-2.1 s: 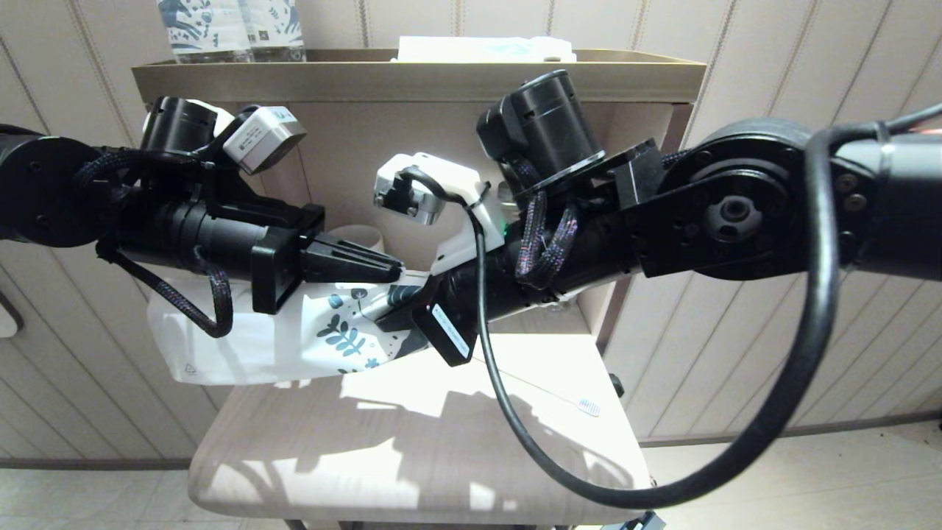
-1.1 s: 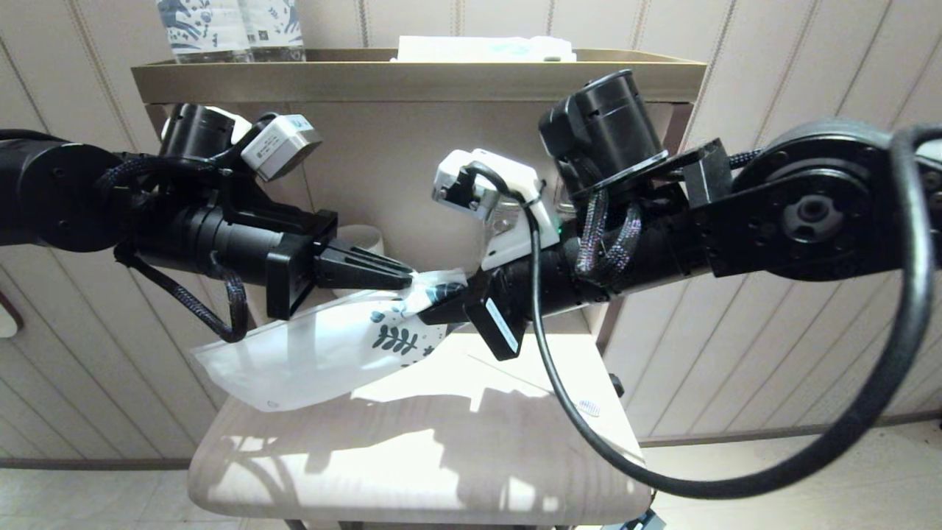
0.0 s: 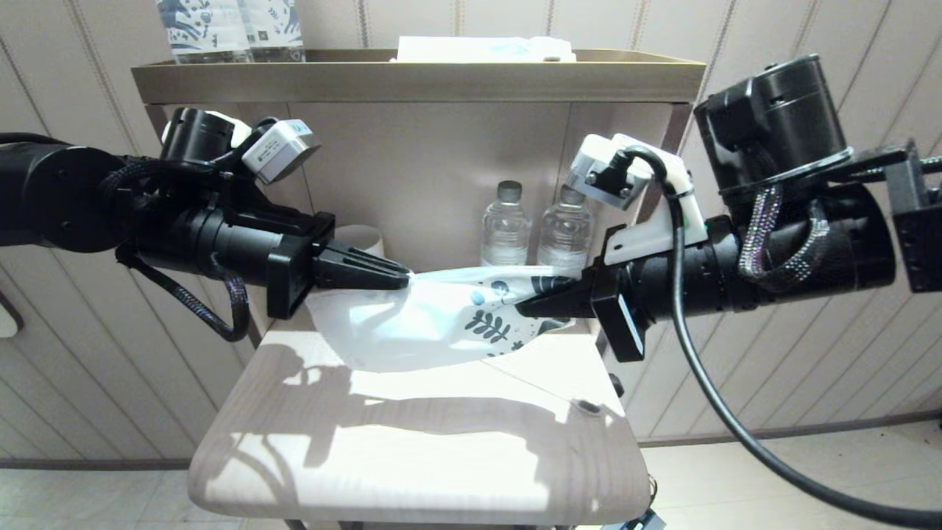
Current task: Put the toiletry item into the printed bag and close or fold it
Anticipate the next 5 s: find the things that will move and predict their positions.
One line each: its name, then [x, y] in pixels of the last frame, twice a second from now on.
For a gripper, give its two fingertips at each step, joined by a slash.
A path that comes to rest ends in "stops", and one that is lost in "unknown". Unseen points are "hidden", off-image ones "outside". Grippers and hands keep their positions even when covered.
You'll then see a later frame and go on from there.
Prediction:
white leaf-printed zip bag: [439, 317] [468, 317] [497, 318] [515, 323] [520, 326] [516, 326] [509, 324] [502, 323] [497, 328] [479, 337] [468, 337]
robot's left gripper: [402, 275]/[402, 277] [403, 275]/[402, 277] [403, 275]/[403, 277] [406, 272]/[405, 274] [408, 262]/[403, 289] [406, 262]/[398, 302] [407, 267]/[398, 314] [407, 273]/[397, 334] [405, 277]/[393, 344] [384, 273]/[384, 346] [388, 276]/[387, 353]
robot's right gripper: [527, 307]/[528, 304] [562, 317]/[563, 314] [586, 321]/[587, 319] [606, 334]/[607, 331] [604, 337]/[605, 334] [609, 332]/[610, 329] [596, 319]/[597, 316] [587, 327]/[588, 324] [578, 337]/[579, 335] [561, 343]/[562, 340] [554, 340]/[554, 338]

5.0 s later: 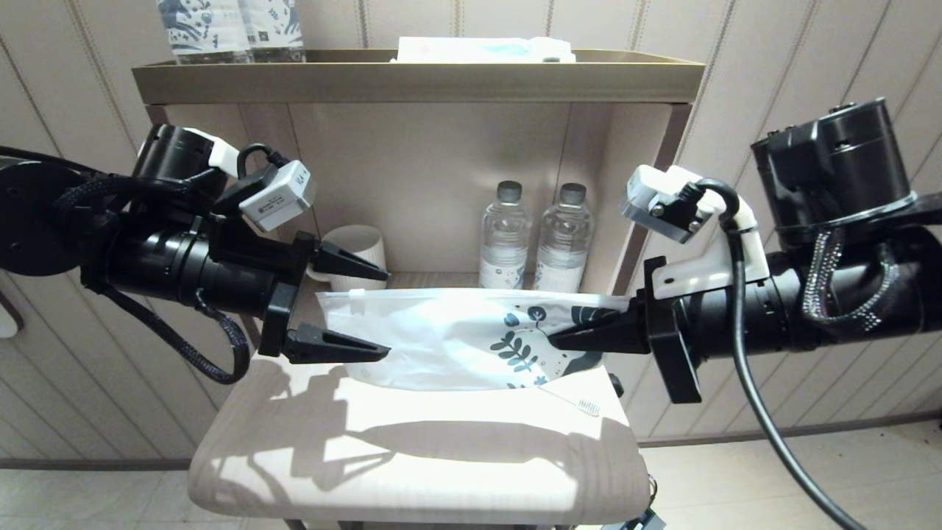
white leaf-printed zip bag: [468, 337] [468, 332] [464, 322] [444, 317] [435, 325] [439, 325] [446, 324] [453, 325] [461, 315] [446, 291] [446, 286]
robot's left gripper: [388, 276]/[387, 353] [393, 297]/[392, 336] [400, 324]/[400, 326] [401, 327]/[401, 329] [403, 328]/[403, 330] [405, 327]/[405, 329] [405, 327]/[405, 329] [405, 326]/[405, 327] [392, 300]/[392, 301] [384, 280]/[384, 282] [382, 279]/[382, 281]
robot's right gripper: [554, 340]/[554, 338] [551, 341]/[552, 338] [541, 343]/[542, 341] [486, 337]/[487, 335] [459, 334]/[460, 332] [488, 346]/[489, 343] [505, 346]/[507, 341] [496, 375]/[522, 328] [532, 429]/[563, 354] [542, 470]/[573, 385] [509, 455]/[544, 384]

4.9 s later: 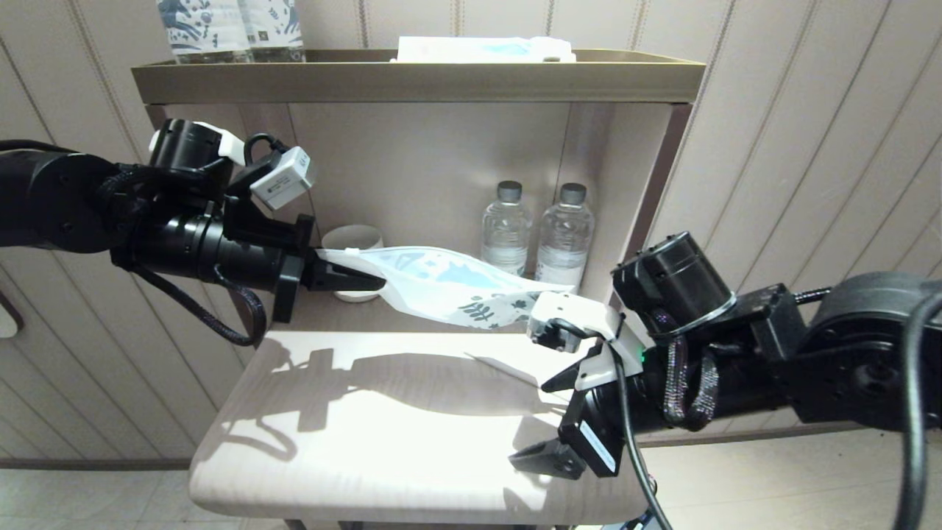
white toothbrush: [533, 383] [533, 383] [533, 383] [533, 383] [533, 383] [532, 382] [534, 382] [562, 378] [621, 355] [573, 335] [548, 338]
robot's left gripper: [383, 280]/[383, 281] [381, 281]/[381, 282] [381, 281]/[381, 283] [379, 280]/[380, 282] [378, 281]/[378, 282] [377, 280]/[377, 281] [377, 279]/[377, 281] [381, 275]/[381, 277] [385, 277]/[385, 278] [388, 284]/[388, 285] [397, 300]/[397, 301]
robot's right gripper: [513, 462]/[547, 387] [499, 426]/[536, 367] [499, 429]/[536, 370] [505, 418]/[532, 377] [502, 423]/[536, 371] [506, 408]/[535, 368] [522, 389]/[524, 386] [553, 380]/[555, 376] [625, 368]/[626, 363] [568, 329]/[570, 324] [536, 344]/[538, 340]

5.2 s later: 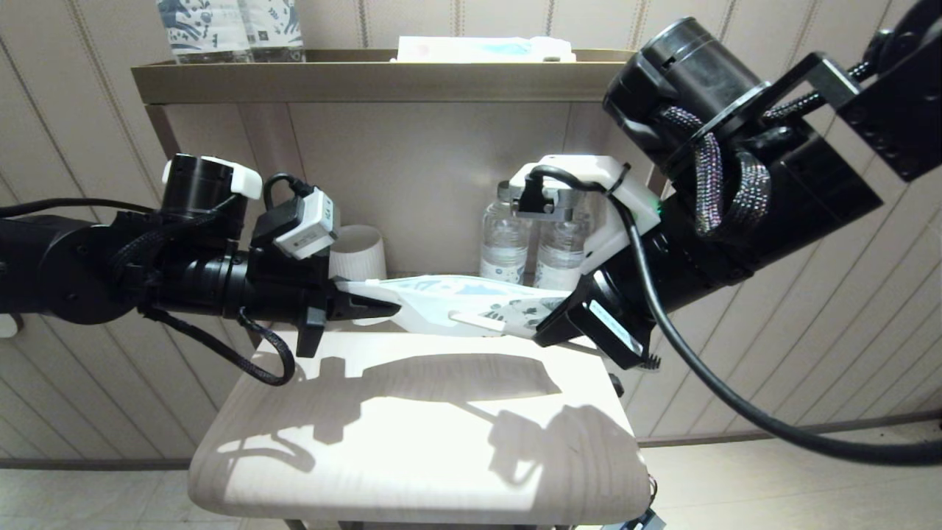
white leaf-printed zip bag: [453, 305] [456, 321] [462, 327] [468, 331] [463, 328] [466, 331] [471, 356] [482, 365] [483, 367] [477, 356] [470, 372]
white toothbrush: [552, 340] [579, 352] [564, 349] [538, 343] [515, 338] [513, 343] [523, 368] [529, 371] [530, 370] [527, 367] [517, 394]
robot's left gripper: [399, 304]/[399, 306] [404, 308]/[404, 310] [407, 316]/[407, 318] [410, 321]/[411, 322] [413, 324]/[413, 326] [415, 330]/[415, 332] [419, 342]/[419, 345] [423, 352]/[423, 354] stops
robot's right gripper: [538, 343]/[540, 338] [575, 357]/[577, 351] [566, 358]/[568, 353] [528, 342]/[531, 337] [499, 335]/[501, 331] [499, 340]/[501, 336] [505, 367]/[507, 362] [516, 370]/[517, 365] [516, 369]/[517, 364] [514, 391]/[525, 343] [520, 390]/[538, 308]

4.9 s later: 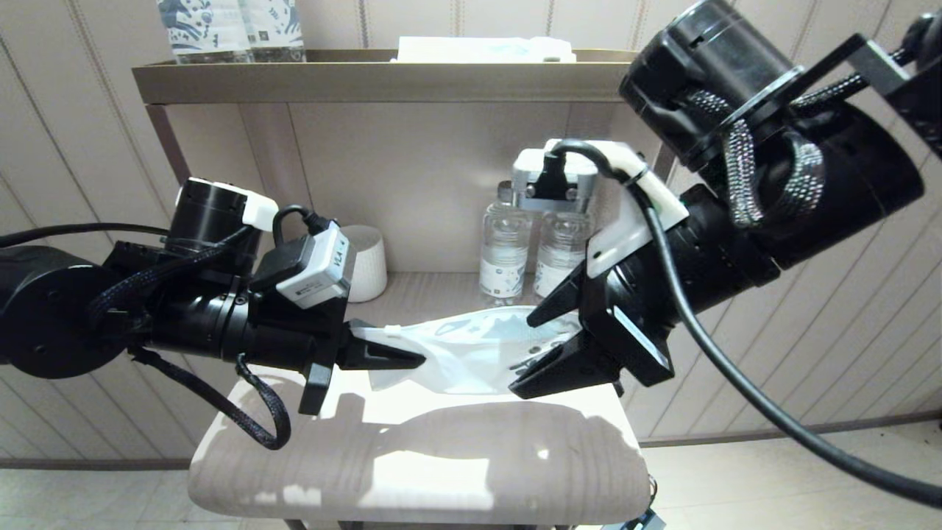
white leaf-printed zip bag: [471, 350] [469, 427] [477, 427] [481, 375] [486, 357] [487, 355] [486, 354] [486, 350] [484, 341] [492, 336] [503, 337]
white toothbrush: [524, 359] [501, 480] [512, 474] [528, 422] [537, 396] [540, 387] [539, 384] [533, 375] [516, 356] [517, 347] [531, 344]
robot's left gripper: [425, 356]/[425, 358] [428, 353]/[428, 355] [432, 349]/[432, 351] [437, 319]/[437, 321] [441, 314]/[441, 315] [441, 314]/[442, 315] [439, 315]/[439, 316] [439, 317]/[440, 318] [439, 319]/[440, 320] stops
robot's right gripper: [514, 397]/[531, 324] [587, 374]/[595, 279] [665, 435]/[659, 325] [687, 474]/[680, 359] [647, 512]/[653, 400] outside/[646, 423] [587, 496]/[609, 405] [536, 447]/[565, 375] [528, 415]/[547, 378] [543, 388]/[544, 386] [560, 378]/[561, 375]

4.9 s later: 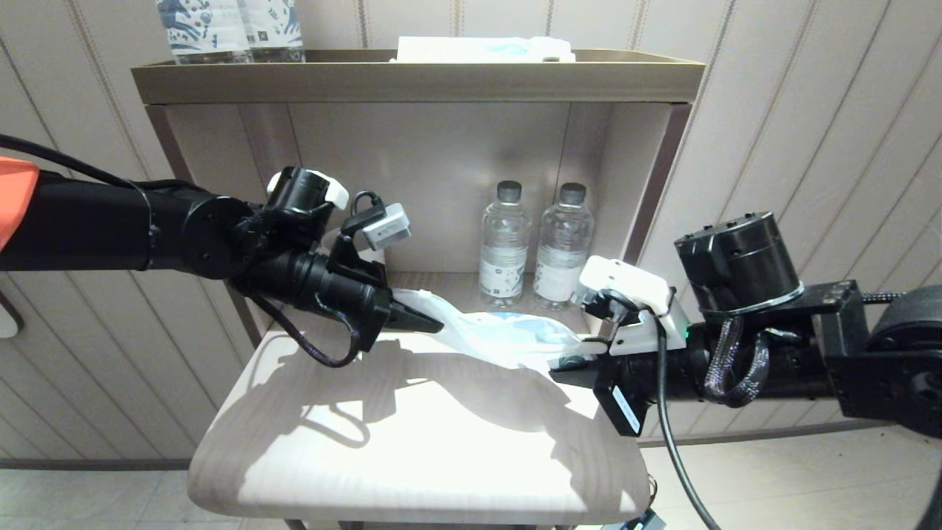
white leaf-printed zip bag: [500, 337] [510, 336] [512, 334] [504, 322] [520, 324] [538, 327] [533, 344] [525, 346] [515, 347] [515, 347] [530, 344]
white toothbrush: [527, 346] [543, 338] [552, 334] [557, 330] [571, 322] [585, 313] [574, 322] [563, 324] [547, 330] [542, 331] [556, 325]
robot's left gripper: [441, 324]/[441, 325] [444, 329]/[445, 330] [446, 328]/[446, 329] [444, 316]/[452, 345] [441, 310]/[451, 351] [422, 291]/[430, 336] [421, 294]/[429, 342] [422, 295]/[430, 344] [430, 271]/[449, 297] [461, 223]/[500, 203] [463, 225]/[502, 208]
robot's right gripper: [553, 374]/[554, 371] [584, 376]/[584, 374] [592, 374]/[593, 371] [594, 373]/[595, 370] [627, 365]/[628, 362] [645, 343]/[646, 340] [643, 337]/[644, 333] [634, 341]/[635, 338] [619, 350]/[619, 346] [627, 367]/[627, 363] [650, 340]/[650, 336]

